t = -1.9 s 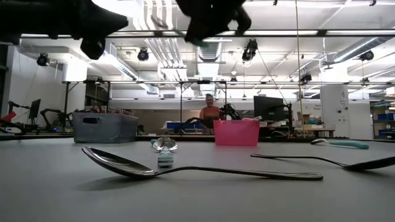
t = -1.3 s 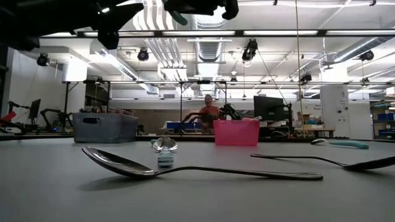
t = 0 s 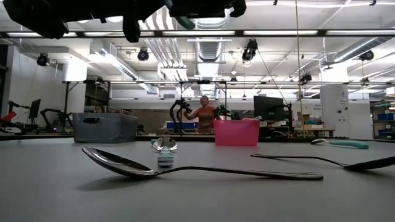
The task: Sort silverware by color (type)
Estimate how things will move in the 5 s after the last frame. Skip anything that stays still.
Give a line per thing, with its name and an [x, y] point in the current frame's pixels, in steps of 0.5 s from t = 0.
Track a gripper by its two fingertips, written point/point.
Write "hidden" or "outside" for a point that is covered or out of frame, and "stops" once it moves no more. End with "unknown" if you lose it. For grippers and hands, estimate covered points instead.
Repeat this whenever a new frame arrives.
teal-handled spoon: [177, 13] [148, 32] [147, 39] [152, 42] [153, 45] [165, 46] [182, 37] [188, 36] [187, 33] [186, 29] [172, 27]
robot's left gripper: outside [156, 17]/[156, 16] [151, 33]/[151, 32] [169, 26]/[168, 25] [167, 30]/[166, 28] [171, 34]/[169, 30] [164, 29]/[165, 24] [166, 24]/[171, 20] [181, 28]/[190, 30] [187, 26]/[196, 30] [191, 27]/[193, 27]
robot's right gripper: [172, 15]/[185, 17] [172, 17]/[185, 20] outside/[162, 1] outside outside outside outside [204, 4]/[205, 4] stops

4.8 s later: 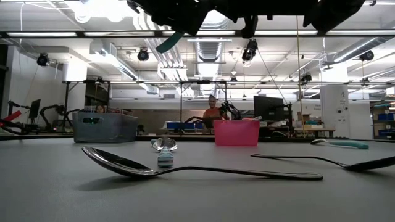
teal-handled spoon: [186, 28] [152, 25] [117, 22] [83, 19] hidden hidden hidden hidden hidden hidden hidden
robot's left gripper: [189, 26]/[194, 28] [189, 21]/[191, 22] [177, 17]/[178, 16] [83, 28]/[84, 26] outside outside outside outside outside outside outside
robot's right gripper: [205, 2]/[205, 2] [204, 0]/[205, 5] outside/[215, 7] outside/[223, 9] stops

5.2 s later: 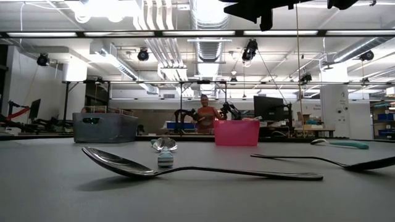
plain metal spoon: [338, 162] [338, 162] [338, 162] [338, 162] [338, 162] [338, 162] [338, 162] [338, 162] [335, 162] [329, 158] [326, 156]
robot's left gripper: outside outside [98, 57]/[95, 56] [145, 16]/[145, 13] [121, 9]/[120, 6] [114, 7]/[113, 4] [115, 9]/[114, 4] [117, 10]/[116, 6] [118, 11]/[117, 7] stops
robot's right gripper: [218, 1]/[222, 11] [217, 2]/[222, 12] [219, 37]/[226, 45] [227, 76]/[236, 85] [307, 110]/[313, 110] [297, 111]/[306, 114] [299, 105]/[317, 110] [289, 154]/[303, 151] [287, 162]/[293, 160] [292, 161]/[292, 161] [295, 149]/[294, 149]

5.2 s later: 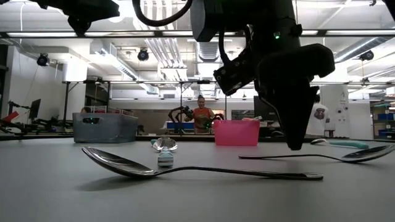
plain metal spoon: [326, 156] [326, 156] [355, 153] [370, 151] [340, 156] stops
robot's right gripper: [298, 146]/[296, 145] [360, 104]/[355, 104] [391, 136]/[391, 136] [392, 158]/[392, 158] [307, 132]/[307, 132] [322, 123]/[322, 123] [315, 108]/[315, 108] [349, 126]/[351, 126] [323, 133]/[338, 137] [335, 155]/[351, 156] [339, 163]/[349, 162]

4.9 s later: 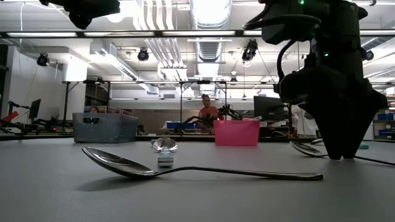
plain metal spoon: [338, 155] [336, 155] [322, 141] [241, 90] [191, 51] [170, 30] [168, 29] stops
robot's left gripper: [120, 10]/[119, 6] [120, 10]/[119, 6] [120, 10]/[119, 7] [122, 11]/[121, 7] [123, 12]/[123, 8] [128, 17]/[127, 14] [141, 26]/[141, 24] [146, 35]/[146, 32] [154, 40]/[156, 39] [163, 40]/[166, 39] [168, 43]/[169, 43]
robot's right gripper: [340, 164]/[352, 163] [338, 161]/[341, 161] [321, 149]/[321, 150] [221, 83]/[221, 83] [186, 47]/[186, 47] [169, 24]/[169, 24] [169, 20]/[169, 20] [170, 19]/[170, 19] stops

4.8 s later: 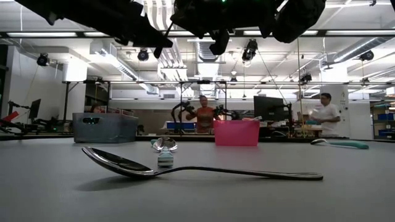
plain metal spoon: [170, 27] [168, 27] [165, 22] [159, 22] [157, 41] [128, 65] [128, 64] [128, 64] [133, 63] [138, 63] [144, 63]
robot's left gripper: [168, 44]/[170, 44] [168, 41]/[168, 41] [167, 32]/[167, 32] [145, 34]/[145, 34] [138, 39]/[138, 39] [139, 45]/[139, 45] [139, 44]/[139, 44] [139, 41]/[139, 41] [146, 36]/[146, 36] [151, 36]/[151, 36] [153, 34]/[153, 34]
robot's right gripper: [173, 20]/[173, 20] [172, 20]/[172, 20] [158, 17]/[163, 24] [158, 15]/[164, 24] [160, 18]/[161, 20] [156, 14]/[160, 19] [156, 20]/[159, 25] [150, 27]/[158, 37] [145, 21]/[151, 33] [145, 20]/[151, 32] [147, 20]/[149, 25]

